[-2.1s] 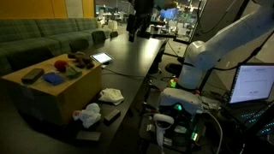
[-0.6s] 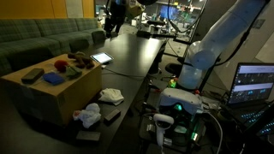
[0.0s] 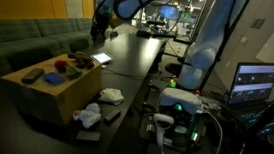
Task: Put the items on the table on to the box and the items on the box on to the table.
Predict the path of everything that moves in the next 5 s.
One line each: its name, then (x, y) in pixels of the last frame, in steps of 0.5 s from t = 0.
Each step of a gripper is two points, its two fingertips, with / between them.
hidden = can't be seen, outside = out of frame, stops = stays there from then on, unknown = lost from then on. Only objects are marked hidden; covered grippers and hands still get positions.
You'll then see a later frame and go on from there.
brown teddy bear: (82, 60) (82, 60) (82, 60) (82, 60) (82, 60) (82, 60) (82, 60) (89, 59) (105, 59) (118, 66) (123, 75)
gripper: (102, 34)/(94, 40) (94, 40)/(87, 45) (88, 49)/(81, 54) (84, 56)/(77, 60) (84, 58)/(77, 63) (83, 59)/(78, 64) (80, 60)/(78, 62) (86, 58)/(84, 59) (103, 57)/(102, 58) (117, 64)/(116, 65) (122, 74)/(121, 75)

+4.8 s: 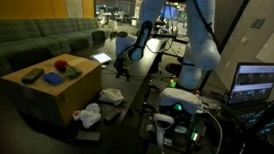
brown teddy bear: (122, 71) (124, 81) (122, 88) (120, 87) stops
gripper: (121, 70)/(120, 71) (123, 80)/(122, 81) (121, 84)/(120, 85) (121, 82)/(116, 85) (116, 79)/(109, 84) (109, 84)/(103, 89) (109, 88)/(103, 94) (111, 92)/(107, 98) (112, 94)/(107, 100) (110, 95)/(107, 99) (110, 96)/(109, 98)

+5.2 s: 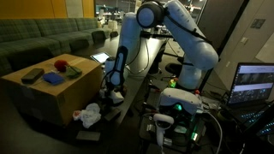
cream cloth: (112, 96) (113, 87) (109, 70) (98, 62) (88, 55) (87, 58) (86, 60) stops
gripper: (110, 95)/(109, 96) (111, 86)/(110, 87) (108, 69)/(106, 70) (96, 54)/(95, 55) (87, 55)/(85, 56) (84, 60)/(83, 62) (82, 56)/(78, 61) (75, 47)/(67, 54) (66, 49)/(57, 56) (65, 56)/(55, 63) (67, 62)/(58, 69)

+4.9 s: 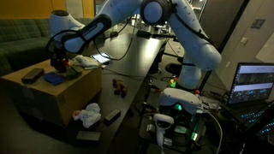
red plush radish with green leaves: (68, 69) (67, 69) (67, 69) (68, 67) (82, 65) (106, 72) (117, 80) (116, 89) (113, 97) (112, 99) (111, 101)
gripper: (66, 61)/(57, 68) (66, 64)/(59, 69) (63, 65)/(61, 67) (64, 62)/(62, 63) (79, 61)/(78, 62) (103, 69)/(102, 70) (116, 76)/(115, 77) (114, 86)/(113, 87) (111, 93)/(109, 94) (109, 96)/(107, 97) (111, 93)/(108, 97)

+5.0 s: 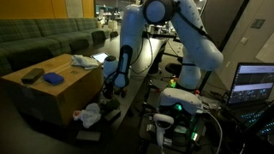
gripper: (111, 93)/(108, 97) (110, 89)/(105, 96) (108, 95)/(105, 103) (112, 103)/(110, 112) (115, 107)/(114, 116) (115, 111)/(114, 120) (114, 113)/(114, 123) (113, 113)/(113, 123) (110, 113)/(111, 122) (109, 112)/(112, 120) (109, 113)/(114, 121)

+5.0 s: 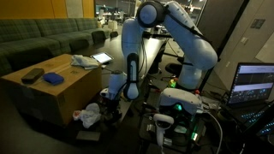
dark rectangular eraser: (113, 117) (113, 117) (113, 117) (112, 116) (114, 110) (109, 94) (101, 74) (90, 63) (80, 62) (72, 65) (69, 68)
gripper: (109, 113)/(114, 121) (110, 114)/(114, 122) (109, 116)/(112, 121) (108, 114)/(111, 119) (109, 107)/(112, 112) (106, 92)/(107, 97) (98, 72)/(97, 77) (89, 60)/(86, 65) (79, 60)/(75, 65) (73, 63)/(68, 68) (70, 65)/(66, 70)

